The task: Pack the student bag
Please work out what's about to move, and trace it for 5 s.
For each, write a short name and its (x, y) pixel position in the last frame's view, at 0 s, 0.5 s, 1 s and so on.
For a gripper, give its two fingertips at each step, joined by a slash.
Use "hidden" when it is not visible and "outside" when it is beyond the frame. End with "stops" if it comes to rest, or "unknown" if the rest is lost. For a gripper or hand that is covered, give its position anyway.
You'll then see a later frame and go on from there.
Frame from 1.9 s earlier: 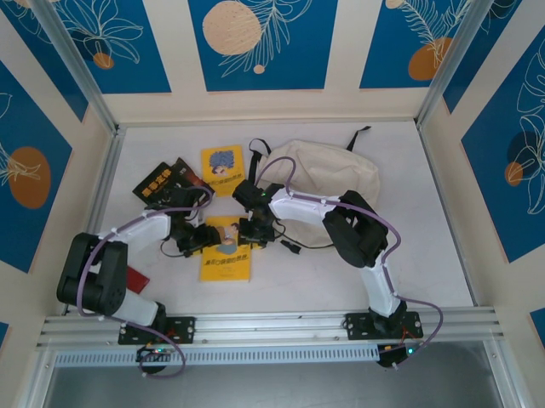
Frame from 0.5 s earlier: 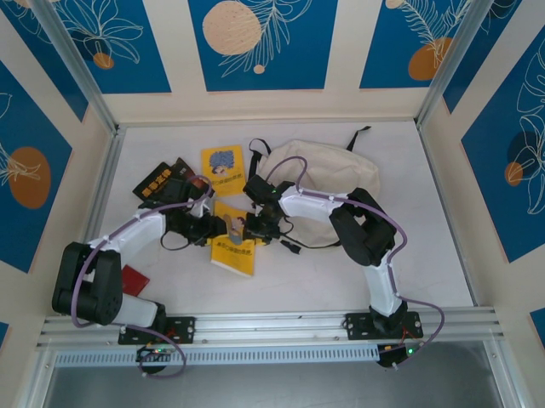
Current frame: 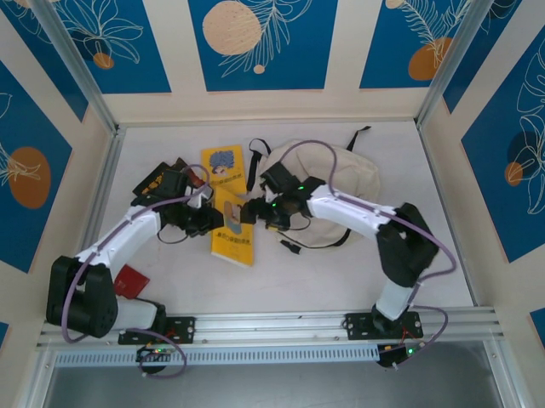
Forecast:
yellow book with cartoon boy: (233, 227) (245, 184) (248, 181) (250, 177) (251, 175) (251, 173) (252, 171) (237, 172) (223, 173) (211, 175) (210, 176)
robot's left gripper: (223, 227)/(226, 226) (232, 189)/(234, 187) (237, 176)/(238, 174) (235, 181)/(238, 176) (221, 199)/(232, 178) (238, 197)/(245, 176) (238, 186)/(239, 183) (213, 193)/(215, 189) (196, 184)/(198, 181) stops
robot's right gripper: (245, 222)/(267, 226) (263, 185)/(279, 198) (257, 171)/(262, 184) (262, 175)/(263, 177) (264, 166)/(265, 169) (255, 172)/(256, 175) (260, 173)/(261, 178) (281, 175)/(299, 187) (275, 215)/(298, 216) (275, 223)/(295, 222) (286, 221)/(294, 221)

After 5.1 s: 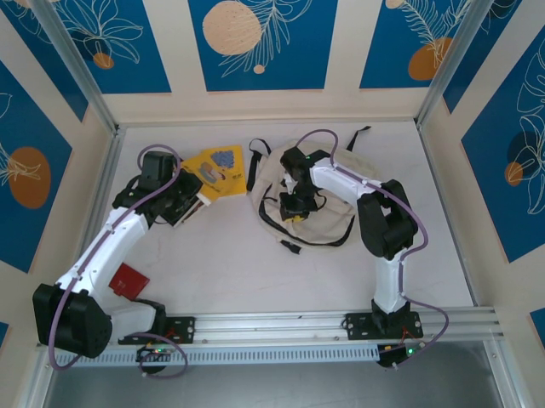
yellow book with cartoon boy: (210, 176) (204, 182) (218, 185) (230, 187) (256, 204) (273, 191) (285, 180) hidden hidden hidden (292, 179)
beige backpack: (314, 193) (309, 193) (301, 191) stops
robot's left gripper: (196, 187)/(198, 184) (190, 193)/(192, 190) (204, 195)/(206, 193) (210, 195)/(212, 193) (236, 212)/(238, 210) (261, 199)/(263, 197) (283, 187)/(285, 185) (290, 183)/(292, 181) (286, 189)/(297, 179) (266, 197)/(281, 184) (204, 197)/(225, 180)
robot's right gripper: (287, 220)/(293, 220) (289, 196)/(290, 196) (277, 162)/(277, 162) (277, 164)/(277, 164) (277, 160)/(277, 160) (273, 154)/(274, 154) (277, 150)/(277, 150) (280, 152)/(280, 153) (285, 153)/(285, 154) (291, 157)/(291, 157) (284, 181)/(284, 181)

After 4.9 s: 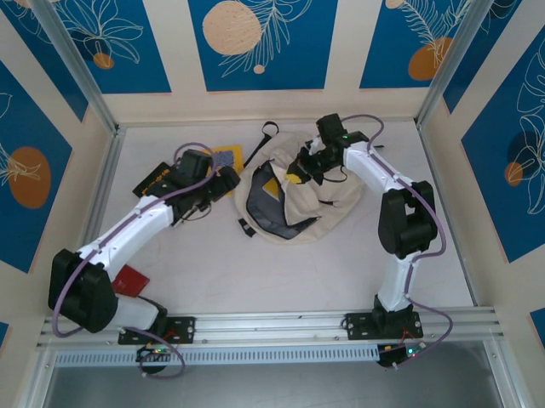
black book with orange title: (171, 195) (171, 195) (171, 195) (173, 197) (181, 207) (187, 217) (187, 221) (192, 215) (202, 202) (212, 190) (222, 187)
robot's left gripper: (214, 196)/(234, 180) (164, 212)/(183, 191) (161, 215)/(176, 199) (164, 211)/(177, 201) (175, 223)/(188, 215) (180, 237)/(196, 228) (178, 238)/(192, 230) (179, 239)/(190, 233) (179, 237)/(190, 231) (177, 215)/(197, 199) (195, 213)/(211, 192)
robot's right gripper: (286, 177)/(287, 178) (270, 194)/(283, 201) (232, 183)/(248, 185) (217, 187)/(229, 187) (218, 190)/(230, 190) (214, 203)/(226, 203) (210, 215)/(221, 214) (205, 219)/(216, 218) (209, 216)/(209, 216) (221, 195)/(221, 195) (241, 188)/(242, 188)

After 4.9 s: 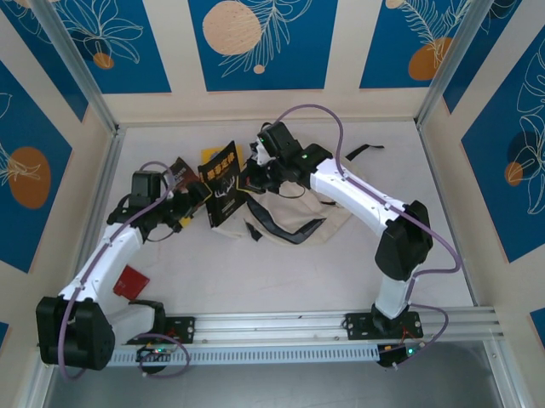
black book with orange title: (222, 185) (221, 195) (221, 199) (208, 179) (212, 177) (218, 180) (222, 179) (234, 165) (239, 149) (242, 148) (244, 146)
robot's left gripper: (192, 215)/(209, 194) (204, 207)/(218, 192) (210, 198)/(212, 196) (190, 175)/(193, 173) (198, 176)/(200, 174) (202, 178)/(204, 175) (206, 177)/(207, 174) (221, 158)/(222, 155) (224, 144)/(225, 141) (224, 144)/(225, 141) (221, 157)/(222, 147)
robot's right gripper: (239, 187)/(240, 187) (241, 194)/(242, 194) (246, 191)/(265, 198) (259, 187)/(276, 195) (245, 175)/(256, 183) (235, 176)/(238, 181) (244, 172)/(255, 184) (243, 157)/(252, 174) (246, 147)/(253, 167) (246, 147)/(250, 164) (256, 155)/(257, 157)

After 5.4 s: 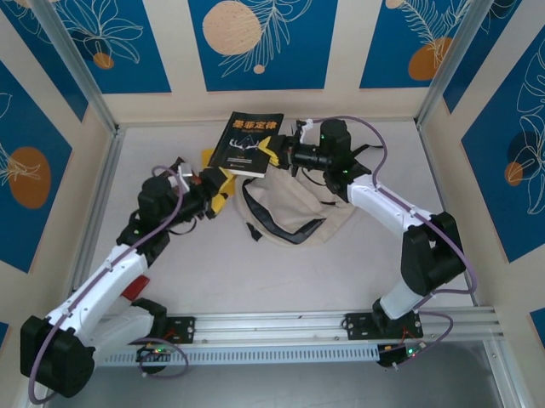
black book with orange title: (246, 145) (238, 161) (233, 171) (218, 182) (202, 198) (212, 205) (234, 200) (256, 194) (275, 188) (290, 178) (293, 184)
robot's left gripper: (227, 194)/(230, 175) (228, 187)/(230, 168) (224, 182)/(225, 177) (202, 194)/(203, 192) (194, 208)/(197, 206) (195, 211)/(198, 209) (220, 207)/(221, 206) (241, 200)/(242, 198) (268, 193)/(270, 191) (284, 188)/(286, 186) (279, 195)/(292, 183)
robot's right gripper: (260, 147)/(260, 150) (249, 162)/(250, 165) (249, 170)/(250, 173) (262, 197)/(280, 208) (261, 201)/(280, 208) (272, 197)/(273, 198) (278, 163)/(278, 163) (277, 160)/(277, 160) (279, 157)/(279, 157) (286, 157)/(286, 157) (292, 159)/(292, 159)

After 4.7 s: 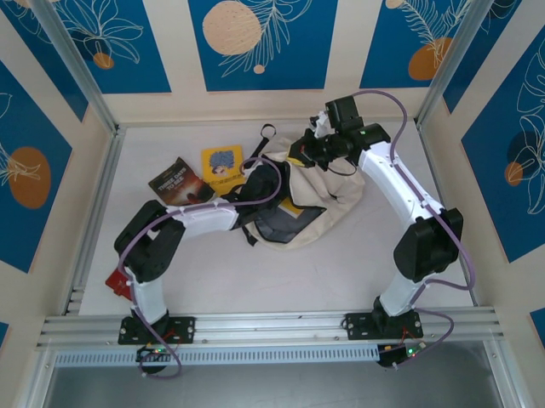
black book with orange title: (296, 174) (291, 190) (287, 189) (288, 190) (290, 191) (290, 191) (290, 191) (290, 191) hidden hidden hidden
brown paperback book: (182, 189) (182, 189) (182, 189) (182, 189) (182, 189) (181, 190) (180, 200) (197, 231) (200, 237) stops
robot's left gripper: (288, 187)/(292, 183) (273, 196)/(287, 182) (224, 211)/(246, 194) (175, 214)/(196, 198) (188, 187)/(206, 179) (199, 187)/(209, 185) (201, 204)/(201, 204) (213, 238)/(214, 237) (194, 228)/(217, 222) (169, 252)/(190, 238) (173, 254)/(191, 241)
robot's right gripper: (288, 157)/(288, 157) (293, 160)/(294, 160) (297, 191)/(298, 191) (306, 205)/(307, 205) (300, 201)/(301, 201) (298, 202)/(298, 202) (292, 204)/(293, 204) (292, 204)/(293, 204) (278, 198)/(293, 202) (230, 213)/(247, 211) (215, 229)/(228, 225)

